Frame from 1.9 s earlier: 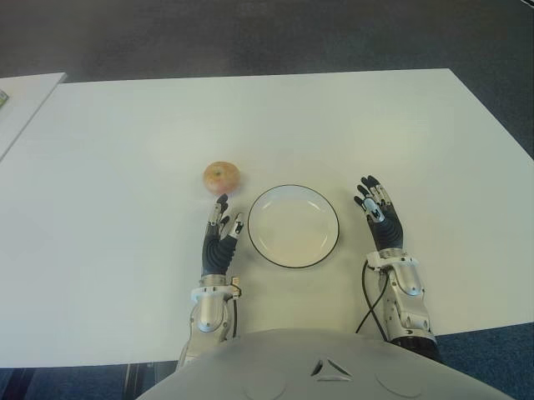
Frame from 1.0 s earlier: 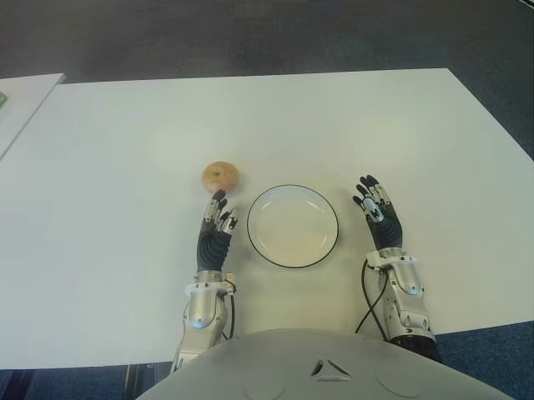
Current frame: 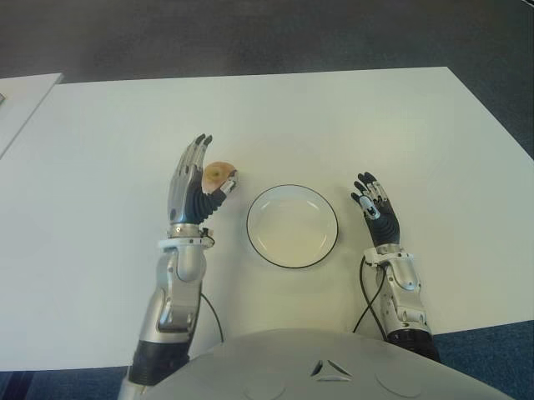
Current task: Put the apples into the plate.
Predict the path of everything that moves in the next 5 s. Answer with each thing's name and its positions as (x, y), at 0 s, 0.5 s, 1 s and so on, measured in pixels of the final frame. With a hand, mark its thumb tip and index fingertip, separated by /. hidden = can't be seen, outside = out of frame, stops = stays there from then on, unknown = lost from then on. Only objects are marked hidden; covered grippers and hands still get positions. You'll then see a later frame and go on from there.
red-yellow apple: (221, 178) (221, 178) (221, 178) (224, 178) (225, 178) (228, 177) (232, 177) (234, 179) (236, 181) (239, 180) (244, 177)
left robot hand: (235, 171)/(211, 136) (234, 159)/(218, 112) (232, 164)/(223, 123) (237, 162)/(227, 123) (239, 161)/(230, 127) (246, 163)/(233, 133) (251, 168)/(236, 140) (256, 175)/(239, 147) (262, 179)/(242, 149) (268, 179)/(248, 148) (275, 181)/(256, 149)
right robot hand: (361, 197)/(365, 173) (351, 198)/(359, 172) (350, 198)/(358, 172) stops

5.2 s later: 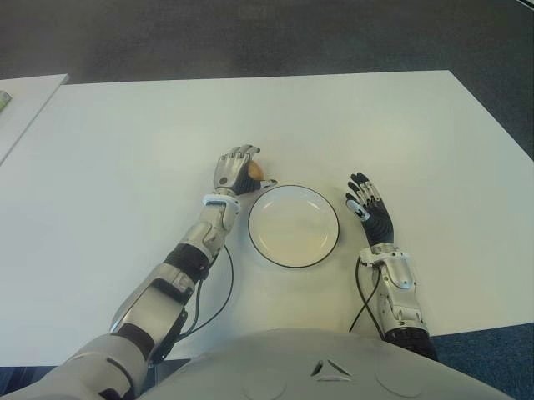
red-yellow apple: (246, 175) (248, 173) (248, 173) (246, 172) (245, 171) (240, 157) (234, 143) (247, 153) (283, 187) (291, 209) (292, 220)
left robot hand: (277, 182)/(259, 150) (275, 183)/(260, 157) (275, 183)/(261, 157) (274, 182)/(259, 156) (273, 182)/(258, 156) (270, 172)/(255, 141) (268, 162)/(252, 125) (280, 174)/(266, 135) (314, 212)/(304, 172) (321, 233)/(311, 195) (319, 245)/(311, 207)
right robot hand: (348, 201)/(359, 173) (356, 199)/(364, 173) (365, 195)/(370, 173) (367, 193)/(373, 172) stops

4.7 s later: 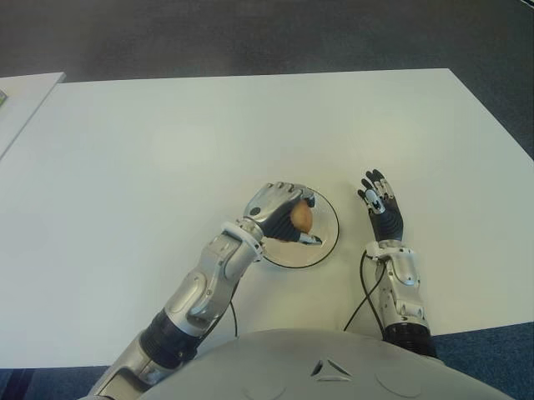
red-yellow apple: (293, 217) (290, 222) (289, 219) (288, 217) (287, 215) (286, 222) (289, 228) (295, 223) (297, 221) (298, 223) (296, 227)
left robot hand: (321, 242)/(313, 204) (318, 247)/(310, 209) (317, 244)/(309, 205) (316, 241)/(309, 201) (315, 238)/(309, 197) (324, 236)/(316, 187) (329, 236)/(321, 182) (330, 236)/(321, 181) (330, 234)/(321, 180) (313, 214)/(299, 165) (270, 183)/(246, 146)

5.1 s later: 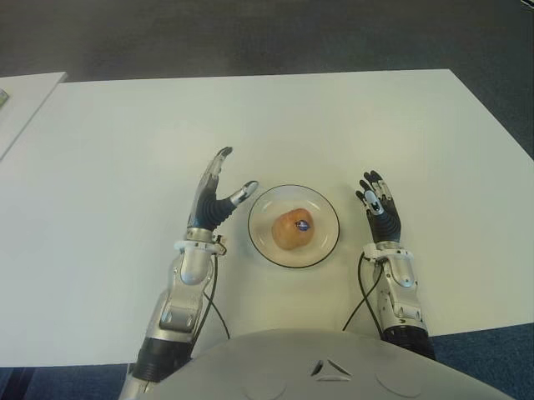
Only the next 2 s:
red-yellow apple: (295, 227) (282, 223) (279, 220) (283, 223) (287, 226)
left robot hand: (257, 182)/(232, 148) (236, 195)/(218, 171) (231, 201)/(217, 183) (231, 207)/(216, 191) (229, 212)/(212, 194)
right robot hand: (366, 192)/(372, 171) (363, 196)/(370, 173) (355, 205)/(364, 177) (346, 212)/(360, 179) (342, 214)/(359, 179)

